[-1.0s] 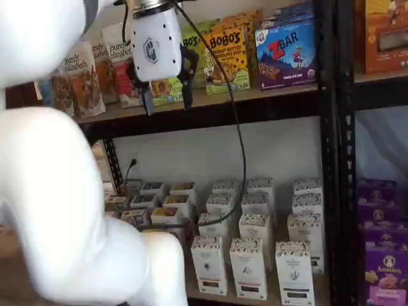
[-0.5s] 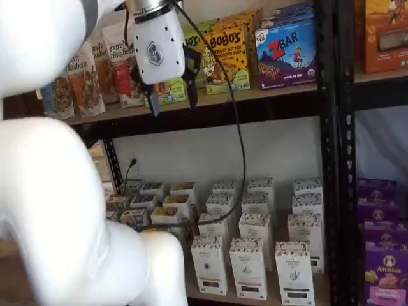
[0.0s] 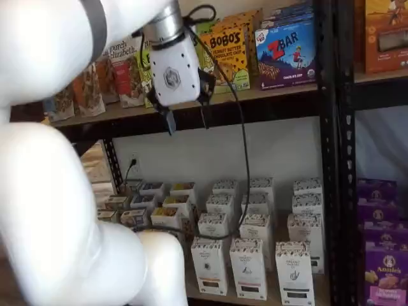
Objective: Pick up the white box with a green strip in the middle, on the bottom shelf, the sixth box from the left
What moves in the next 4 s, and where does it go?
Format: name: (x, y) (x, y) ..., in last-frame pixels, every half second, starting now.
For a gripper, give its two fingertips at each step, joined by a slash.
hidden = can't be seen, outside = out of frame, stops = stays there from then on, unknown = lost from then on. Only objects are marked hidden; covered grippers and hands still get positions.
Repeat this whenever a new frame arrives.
gripper: (174, 130)/(207, 123) (185, 159)/(216, 155) (201, 185)/(231, 181) (212, 202)/(242, 200) (220, 214)/(250, 212) (231, 226)/(259, 224) (240, 235)/(267, 234) (243, 237)/(269, 237) (251, 233)/(277, 233)

